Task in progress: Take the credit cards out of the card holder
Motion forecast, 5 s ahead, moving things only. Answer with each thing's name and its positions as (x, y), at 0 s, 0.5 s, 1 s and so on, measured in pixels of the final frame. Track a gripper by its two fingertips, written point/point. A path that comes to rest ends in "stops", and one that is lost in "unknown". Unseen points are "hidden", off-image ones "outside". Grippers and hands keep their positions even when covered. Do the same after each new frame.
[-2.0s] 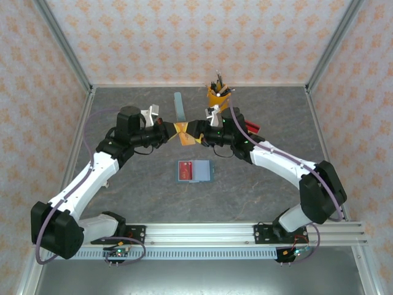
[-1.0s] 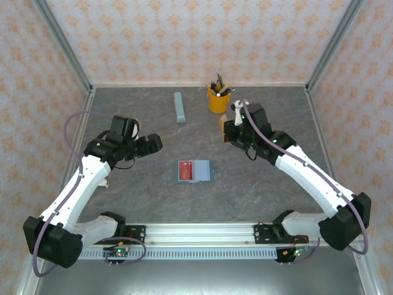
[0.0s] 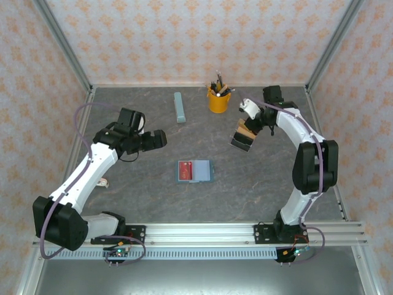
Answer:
robot's left gripper: (141, 146)/(163, 140) (144, 147)/(165, 142) (146, 147)/(166, 142) (149, 154)/(169, 148) (153, 164)/(171, 155) (163, 165)/(177, 158) (174, 165)/(179, 162) (177, 166)/(179, 165) stops
robot's right gripper: (246, 125)/(246, 125) (245, 128)/(245, 128) (245, 126)/(248, 122) (229, 130)/(236, 128) (199, 157)/(207, 158) (187, 161)/(193, 163) (190, 166)/(193, 166) stops

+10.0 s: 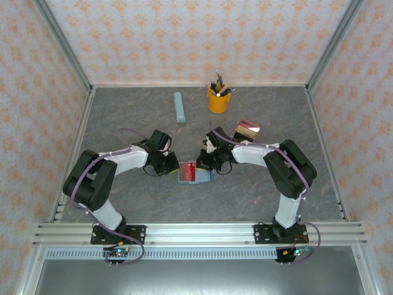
red credit card: (189, 171) (189, 171) (189, 171) (191, 170) (194, 158) (197, 143) (198, 134) (198, 129) (204, 123) (230, 114) (250, 106)
robot's left gripper: (176, 170)/(178, 169) (180, 167)/(180, 167) (181, 170)/(181, 170) (181, 170)/(181, 170) (177, 169)/(183, 166) (181, 145)/(190, 137) (193, 134)/(195, 131) (196, 127)/(196, 127) (193, 125)/(193, 124) (155, 137)/(171, 127) (138, 145)/(159, 138)
robot's right gripper: (197, 167)/(197, 167) (195, 165)/(196, 166) (193, 166)/(196, 167) (195, 166)/(195, 166) (205, 161)/(205, 161) (208, 139)/(208, 139) (205, 128)/(205, 128) (203, 126)/(204, 129) (204, 124)/(204, 124) (232, 105)/(232, 105) (252, 103)/(252, 103)

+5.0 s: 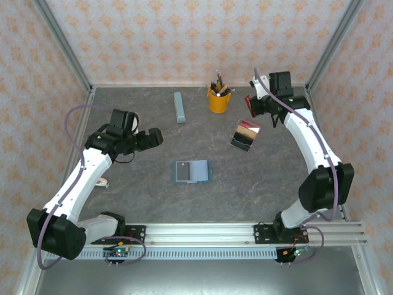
red credit card: (250, 106) (251, 116) (249, 121) (250, 125) stops
robot's left gripper: (138, 145)/(159, 138) (138, 145)/(159, 139) (138, 145)/(159, 139) (139, 145)/(160, 139) (140, 146)/(161, 140) (143, 150)/(163, 143) (141, 157)/(161, 149) (140, 165)/(159, 155) (157, 169)/(168, 162) (174, 171)/(177, 169) (175, 170)/(178, 169)
robot's right gripper: (252, 103)/(252, 103) (252, 115)/(252, 115) (249, 118)/(249, 118) (249, 122)/(250, 120) (248, 112)/(253, 109) (224, 130)/(232, 130) (187, 162)/(200, 159) (186, 167)/(200, 161) (191, 166)/(200, 162) stops

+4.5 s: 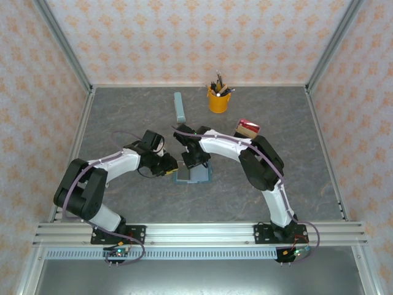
black credit card: (184, 171) (184, 171) (184, 171) (185, 171) (187, 170) (189, 169) (193, 169) (195, 170) (197, 170) stops
robot's left gripper: (174, 170)/(177, 169) (175, 170)/(178, 169) (177, 170)/(178, 169) (180, 168)/(180, 168) (181, 168)/(184, 167) (182, 167)/(184, 166) (187, 168)/(190, 166) (196, 167)/(200, 165) (195, 167)/(199, 165) (197, 164)/(201, 161) (190, 164)/(193, 162)
robot's right gripper: (192, 165)/(199, 162) (192, 165)/(199, 162) (192, 165)/(199, 162) (193, 165)/(200, 163) (193, 166)/(200, 164) (195, 163)/(204, 161) (200, 165)/(209, 165) (211, 154)/(222, 155) (207, 156)/(216, 157) (206, 156)/(215, 157) (203, 163)/(206, 163)

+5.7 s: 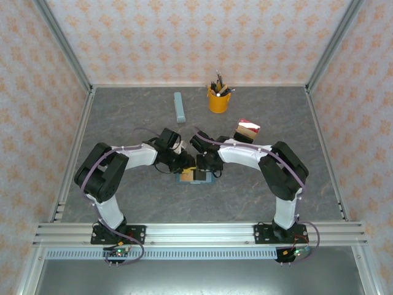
black credit card: (200, 171) (200, 171) (200, 171) (191, 168) (187, 165) (187, 160) (191, 152) (197, 146) (217, 136) (238, 126) (247, 122)
robot's left gripper: (193, 169)/(196, 167) (193, 170)/(196, 169) (193, 169)/(194, 169) (186, 165)/(187, 165) (179, 159)/(180, 158) (184, 153)/(184, 153) (187, 145)/(187, 145) (186, 146)/(186, 146) (156, 147)/(171, 141) (134, 147)/(157, 143) (134, 147)/(157, 144)
robot's right gripper: (204, 169)/(208, 169) (204, 169)/(207, 169) (204, 169)/(207, 169) (204, 168)/(207, 168) (196, 159)/(203, 160) (196, 150)/(207, 158) (191, 140)/(197, 148) (193, 143)/(194, 144) (216, 131)/(216, 131) (247, 116)/(247, 116) (243, 126)/(243, 126)

